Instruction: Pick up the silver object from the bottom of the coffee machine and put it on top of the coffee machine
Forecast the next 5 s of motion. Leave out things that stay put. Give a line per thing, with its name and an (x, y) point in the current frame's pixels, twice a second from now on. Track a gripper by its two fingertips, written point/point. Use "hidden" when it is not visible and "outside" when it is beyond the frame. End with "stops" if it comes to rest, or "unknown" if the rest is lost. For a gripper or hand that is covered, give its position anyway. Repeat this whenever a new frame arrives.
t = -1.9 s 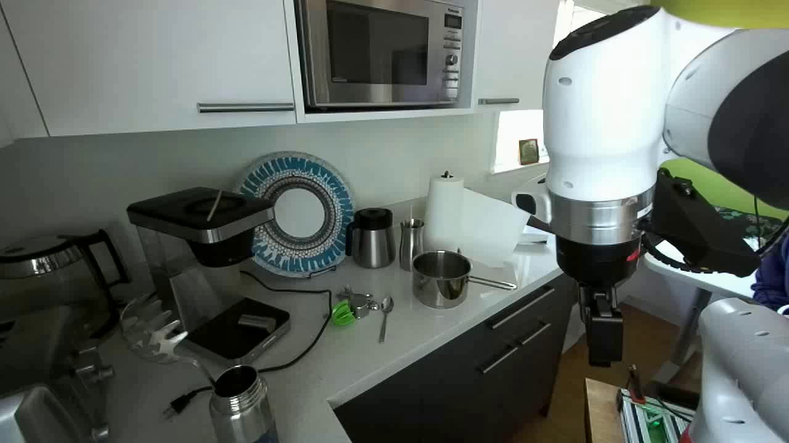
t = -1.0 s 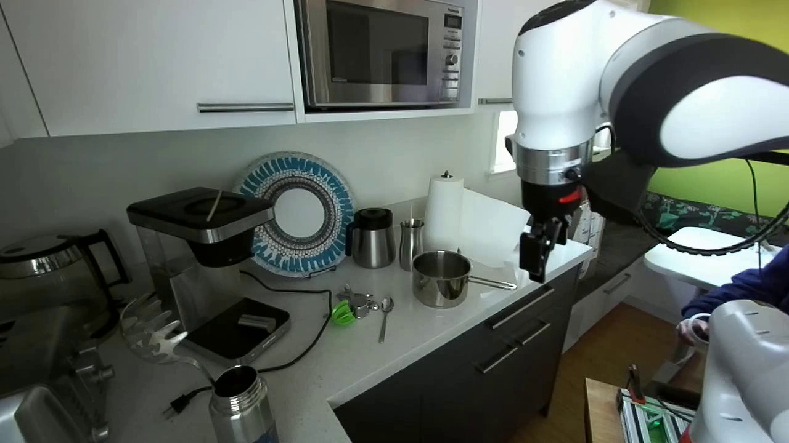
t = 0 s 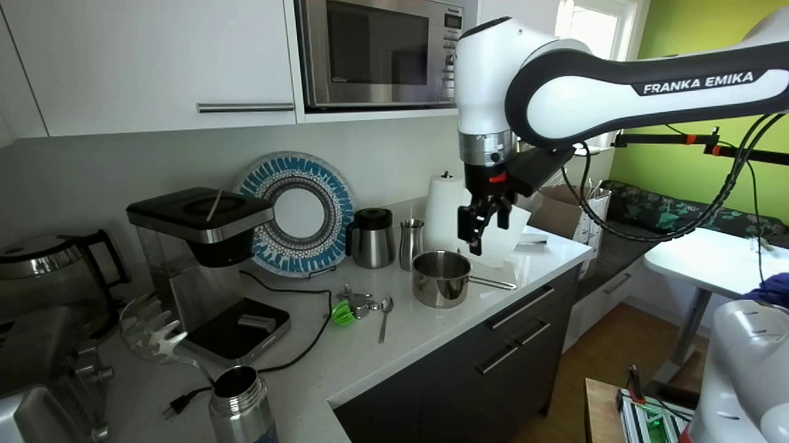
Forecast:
gripper: (504, 227)/(480, 252) (402, 245)/(382, 266) (378, 253)/(365, 273) (366, 263)/(359, 283) (382, 279)/(380, 301) (350, 280)/(335, 301) (311, 288)/(289, 309) (305, 300)/(282, 321) (295, 304)/(273, 327) (279, 309)/(259, 331) (272, 305)/(251, 327)

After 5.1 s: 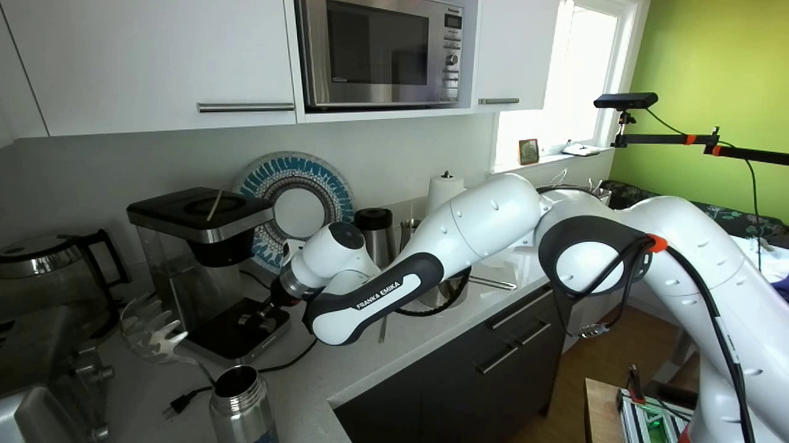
silver metal cylinder: (256, 322) (256, 322) (256, 323) (256, 324) (258, 324) (262, 324) (323, 324) (312, 276) (302, 229) (294, 187) (294, 171)
gripper: (271, 305)/(250, 326) (263, 311)/(243, 330) (253, 313)/(246, 319) (261, 315)/(250, 325) (268, 321)/(252, 334) (269, 325)/(260, 333) (333, 319)/(327, 328) (367, 277)/(363, 286) (348, 214)/(342, 221) (295, 189)/(286, 197) (294, 176)/(284, 183)

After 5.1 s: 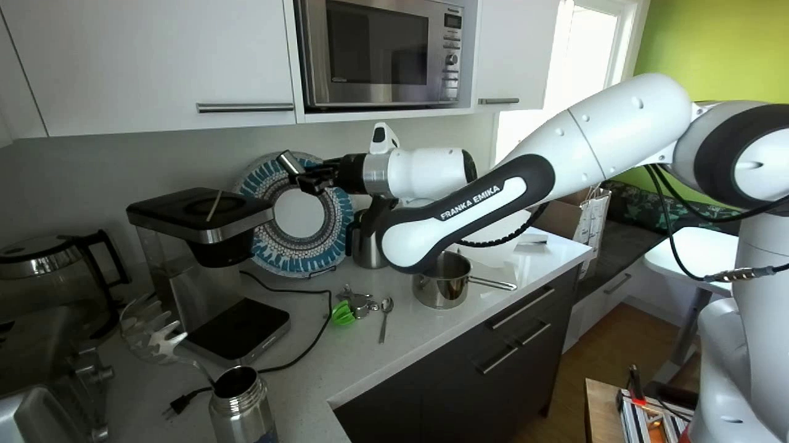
silver metal cylinder: (295, 169) (279, 155) (267, 142) (269, 137) (271, 158) (269, 172) (259, 185) (247, 180) (232, 181) (228, 187) (235, 188)
gripper: (299, 173)/(289, 180) (281, 189)/(268, 197) (272, 147)/(257, 153) (274, 139)/(259, 145) (274, 163)/(261, 166) (273, 170)/(260, 175) (264, 185)/(251, 192) (250, 178)/(237, 185) (234, 179)/(220, 185) (231, 186)/(217, 191) (245, 184)/(212, 196)

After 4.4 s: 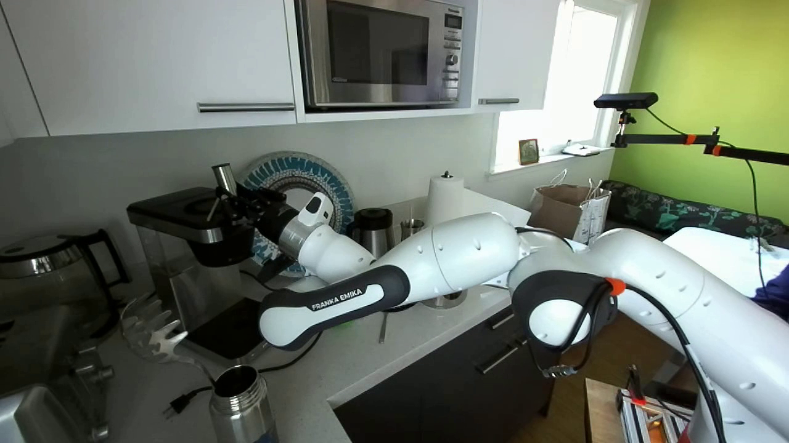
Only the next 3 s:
silver metal cylinder: (227, 187) (234, 188) (240, 188) stops
gripper: (231, 186)/(217, 191) (242, 184)/(213, 195) (248, 181)/(211, 194) (261, 140)/(222, 150) (274, 101)/(236, 120) (304, 91)/(275, 125) (327, 100)/(311, 145)

